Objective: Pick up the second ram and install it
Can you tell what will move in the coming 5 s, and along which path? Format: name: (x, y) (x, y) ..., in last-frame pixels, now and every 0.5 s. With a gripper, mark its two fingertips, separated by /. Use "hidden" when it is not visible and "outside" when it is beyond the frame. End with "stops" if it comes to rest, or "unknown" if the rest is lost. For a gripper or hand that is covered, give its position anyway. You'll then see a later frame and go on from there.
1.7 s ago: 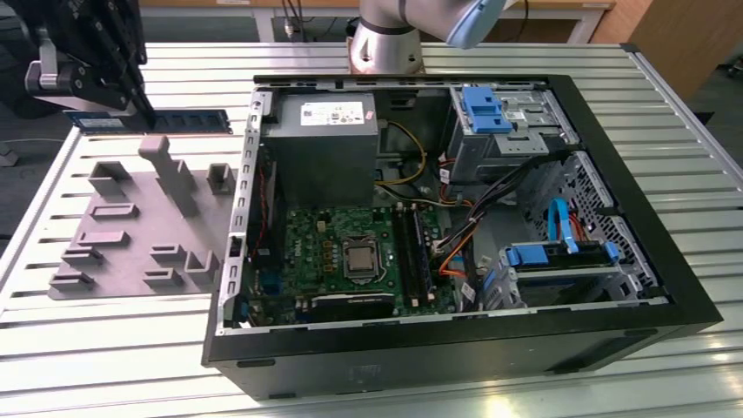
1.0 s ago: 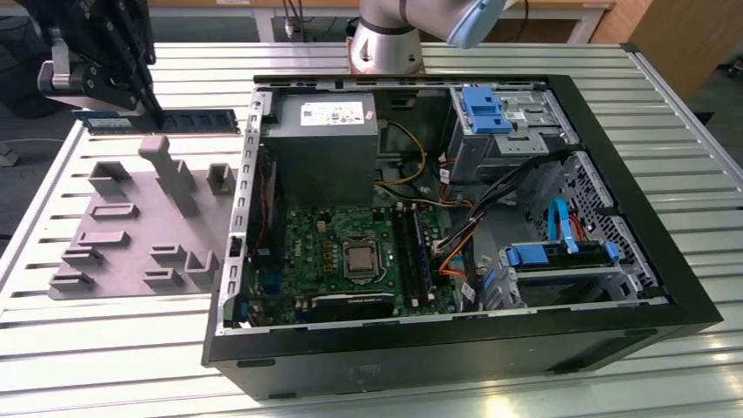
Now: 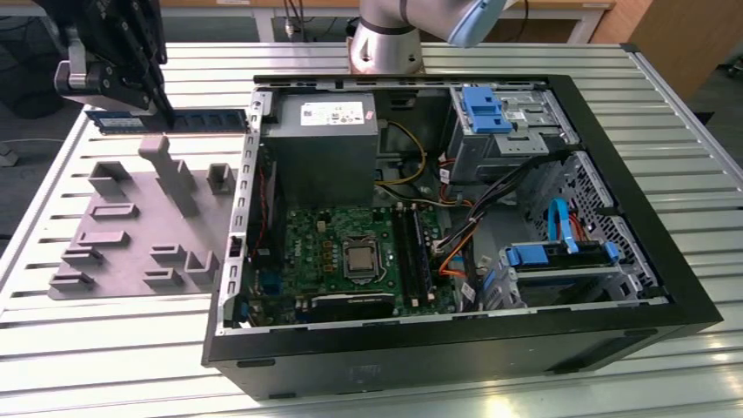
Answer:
blue RAM stick: (169, 122) (178, 121) (186, 121) (193, 121) (199, 121) (205, 121) (211, 120) (217, 120) (223, 120) (230, 120) (236, 120)
gripper: (166, 129)/(165, 132) (177, 129)/(176, 132) (184, 129)/(183, 132) (190, 129)/(189, 132) (196, 129)/(195, 131) (202, 128)/(201, 131) (208, 128)/(207, 131) (214, 128)/(213, 131) (220, 128)/(219, 131) (226, 128)/(225, 131) (233, 127)/(232, 130)

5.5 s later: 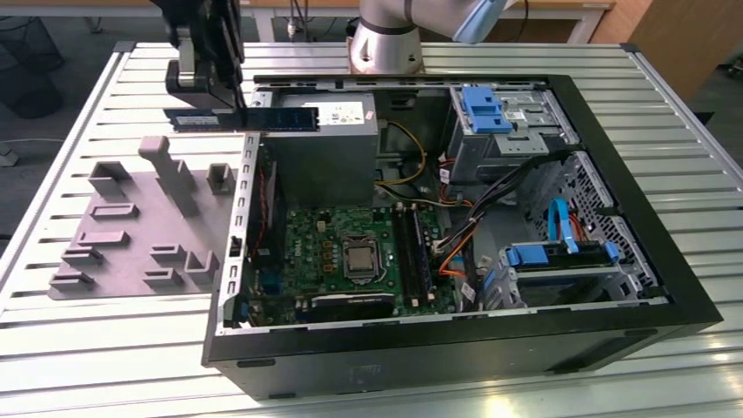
blue RAM stick: (243, 120) (250, 119) (258, 119) (265, 119) (273, 118) (280, 118) (289, 118) (295, 118) (301, 118) (308, 118) (316, 117)
gripper: (239, 127)/(239, 130) (245, 127)/(245, 130) (252, 127)/(252, 130) (260, 127)/(260, 130) (268, 127)/(268, 129) (275, 126)/(275, 129) (282, 126)/(282, 129) (289, 126)/(289, 129) (296, 126)/(295, 129) (303, 126)/(303, 128) (310, 125)/(310, 128)

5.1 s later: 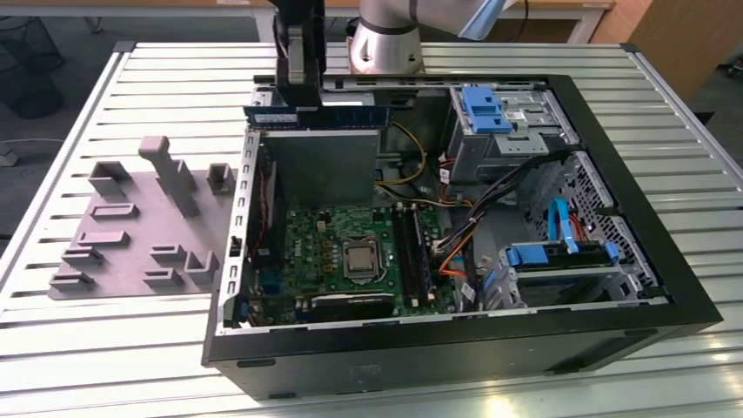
blue RAM stick: (317, 117) (324, 117) (330, 117) (337, 117) (344, 117) (353, 117) (363, 117) (372, 116) (386, 116) (400, 116) (409, 116)
gripper: (312, 125)/(311, 128) (319, 125)/(319, 128) (325, 125)/(325, 128) (332, 125)/(332, 128) (339, 125)/(339, 127) (347, 124)/(347, 127) (355, 124)/(355, 127) (365, 124)/(365, 127) (380, 123)/(381, 126) (395, 123)/(395, 126) (398, 123)/(399, 126)

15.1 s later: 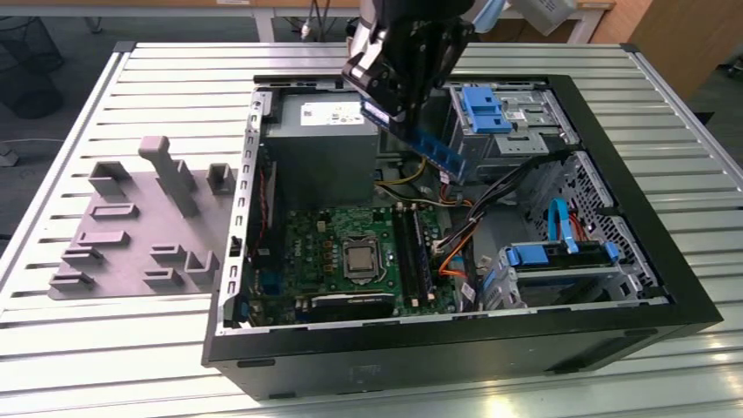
blue RAM stick: (410, 136) (409, 137) (408, 139) (408, 140) (407, 141) (407, 141) (406, 143) (406, 145) stops

